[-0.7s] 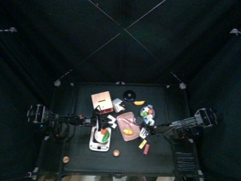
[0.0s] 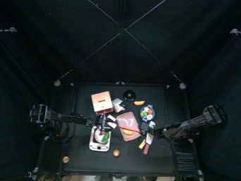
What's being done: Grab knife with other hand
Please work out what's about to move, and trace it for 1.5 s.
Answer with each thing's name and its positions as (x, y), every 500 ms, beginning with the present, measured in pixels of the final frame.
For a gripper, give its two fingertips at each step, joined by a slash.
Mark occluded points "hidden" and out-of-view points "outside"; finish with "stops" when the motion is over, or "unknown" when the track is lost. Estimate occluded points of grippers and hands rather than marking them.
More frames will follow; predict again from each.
robot's left gripper: (117, 121)/(116, 130) (121, 122)/(120, 130) (120, 125)/(120, 128) (120, 125)/(120, 128)

